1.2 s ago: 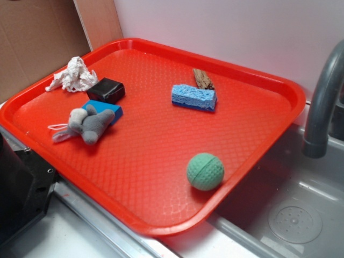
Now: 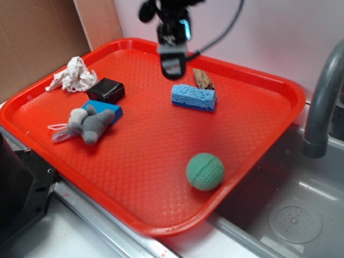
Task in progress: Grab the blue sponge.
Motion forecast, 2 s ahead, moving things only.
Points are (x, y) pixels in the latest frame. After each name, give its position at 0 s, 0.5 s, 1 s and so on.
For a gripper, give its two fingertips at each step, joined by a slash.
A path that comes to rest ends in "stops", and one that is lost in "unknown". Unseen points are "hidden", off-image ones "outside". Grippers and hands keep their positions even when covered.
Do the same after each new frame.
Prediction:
blue sponge: (194, 98) (192, 96) (190, 93) (145, 80) (72, 49)
brown wood piece: (204, 81) hidden hidden hidden (197, 78)
robot's right gripper: (186, 45)/(183, 73) (214, 85)/(200, 113) (213, 98)/(202, 123) (184, 103)/(179, 118) (105, 55)/(104, 70)

